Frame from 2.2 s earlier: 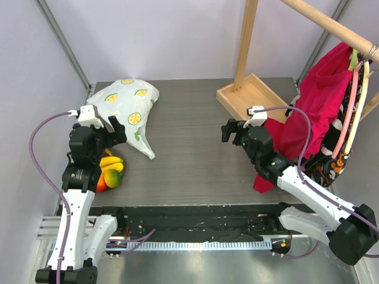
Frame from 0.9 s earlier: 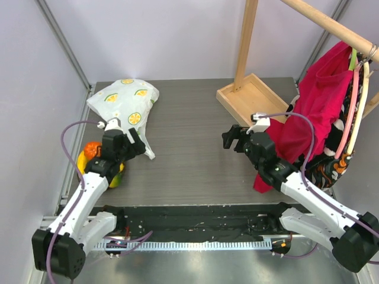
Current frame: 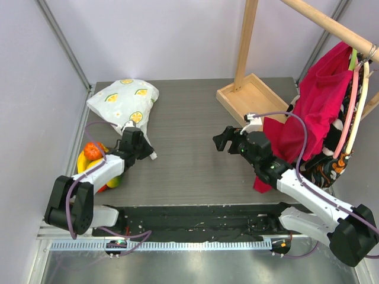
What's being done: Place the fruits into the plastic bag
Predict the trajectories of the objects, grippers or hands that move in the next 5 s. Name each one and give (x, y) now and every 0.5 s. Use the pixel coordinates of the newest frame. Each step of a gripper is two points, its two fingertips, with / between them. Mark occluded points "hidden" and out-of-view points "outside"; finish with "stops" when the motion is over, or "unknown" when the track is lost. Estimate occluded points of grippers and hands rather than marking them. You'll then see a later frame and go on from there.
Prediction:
white lemon-print plastic bag: (127, 108) (129, 106) (138, 110) (156, 118) (168, 114) (174, 109) (179, 117) (183, 124) (199, 122) stops
robot's left gripper: (151, 150)/(153, 149) (152, 121)/(152, 121) (152, 113)/(153, 113) (163, 103)/(163, 104) (169, 112)/(169, 112) (171, 113)/(171, 113) (158, 108)/(160, 108) (139, 106)/(158, 114) (143, 110)/(161, 121) (159, 119)/(172, 130) (160, 123)/(174, 132)
robot's right gripper: (214, 137)/(231, 137) (213, 140)/(230, 138) (188, 144)/(205, 138) (184, 142)/(202, 136) (173, 131)/(194, 124) (178, 120)/(198, 115) (200, 109)/(200, 109) (198, 106)/(198, 106) (208, 99)/(209, 99) (207, 99)/(207, 99) (203, 99)/(204, 99)

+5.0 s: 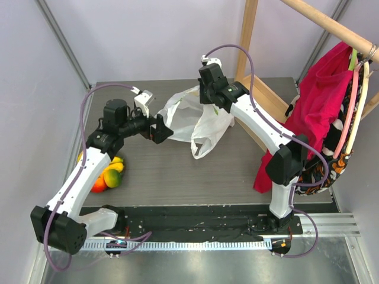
white lemon-print plastic bag: (198, 119) (195, 120) (190, 122) (185, 120) (185, 118) (184, 117) (183, 116) (187, 119) (174, 127) (178, 132) (179, 134)
robot's left gripper: (159, 121)/(174, 132) (167, 129)/(167, 129) (159, 96)/(159, 96) (158, 99)/(158, 99) (155, 98)/(155, 98) (154, 98)/(154, 98) (150, 97)/(150, 97) (132, 97)/(132, 97) (143, 100)/(143, 100) (146, 108)/(146, 108) (144, 108)/(145, 108)
robot's right gripper: (204, 98)/(204, 98) (200, 102)/(200, 102) (177, 110)/(197, 103) (189, 156)/(208, 150) (191, 161)/(207, 159) (191, 158)/(205, 156) (197, 142)/(197, 142) (210, 110)/(210, 110) (187, 151)/(202, 142) (179, 128)/(200, 117) (164, 135)/(181, 123)

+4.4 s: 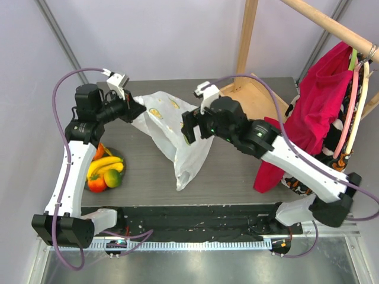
white lemon-print plastic bag: (178, 132) (179, 134) (180, 135) (182, 131) (187, 122) (184, 118) (188, 119) (186, 118) (182, 118) (182, 125) (181, 125)
robot's left gripper: (146, 107)/(146, 107) (145, 108)/(145, 108) (144, 108)/(144, 108) (120, 105)/(141, 110) (118, 112)/(138, 113) (141, 138)/(154, 134) (166, 143)/(170, 142) (159, 115)/(160, 115) (157, 119)/(157, 119) (144, 125)/(155, 122) (104, 130)/(123, 123)
robot's right gripper: (183, 130)/(203, 118) (166, 136)/(183, 124) (162, 129)/(166, 126) (180, 110)/(181, 110) (192, 99)/(192, 99) (192, 93)/(193, 93) (194, 90)/(194, 90) (212, 98)/(212, 98) (216, 108)/(216, 108) (212, 112)/(212, 112) (214, 113)/(214, 113)

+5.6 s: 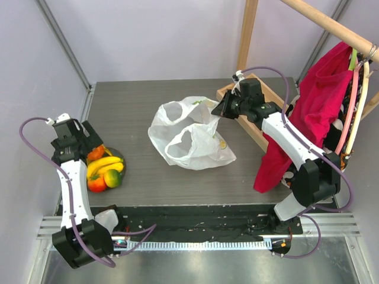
white lemon-print plastic bag: (191, 134) (208, 138) (207, 137) (206, 138) (206, 138) (207, 139) (207, 140) (209, 135) (218, 128) (216, 131) (217, 135)
orange round fruit: (95, 151) (95, 151) (93, 149) (92, 147) (105, 140) (167, 134) (224, 133) (204, 124) (198, 132) (207, 139) (209, 144)
robot's left gripper: (76, 154)/(96, 141) (79, 156)/(99, 145) (82, 155)/(101, 144) (83, 152)/(98, 144) (93, 141)/(109, 135) (161, 126)/(174, 129) (221, 128)/(230, 137) (195, 119)/(210, 125) (191, 131)/(205, 136) (204, 140)/(217, 143) (205, 143)/(222, 147)

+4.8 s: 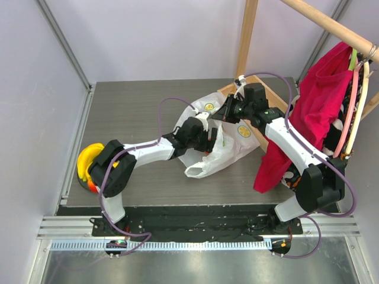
white lemon-print plastic bag: (217, 134) (216, 135) (214, 138) (211, 141) stops
orange round fruit: (208, 146) (211, 142) hidden hidden hidden (217, 142) stops
robot's left gripper: (206, 144)/(220, 147) (205, 143)/(222, 147) (203, 130)/(220, 137) (185, 127)/(203, 137) (152, 122)/(171, 126) (111, 140)/(132, 132) (98, 169)/(117, 155) (102, 179)/(119, 164) (103, 184)/(119, 167) (104, 188)/(119, 172) (106, 187)/(120, 172)

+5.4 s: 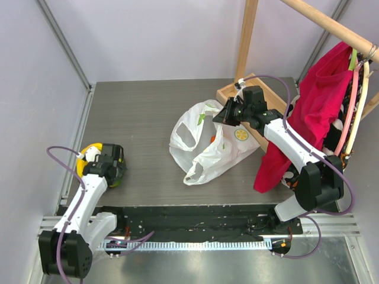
green-yellow citrus fruit: (113, 178) (110, 174) (114, 161) (151, 135) (201, 125) (207, 130) (205, 139) (210, 152) hidden hidden hidden
robot's left gripper: (107, 184)/(119, 172) (106, 180)/(117, 167) (109, 168)/(122, 157) (149, 136)/(163, 131) (201, 121)/(211, 121) (201, 133)/(213, 133) (205, 148)/(218, 149) (206, 155)/(223, 156) (206, 153)/(223, 156) (201, 140)/(219, 144) (181, 132)/(199, 135)

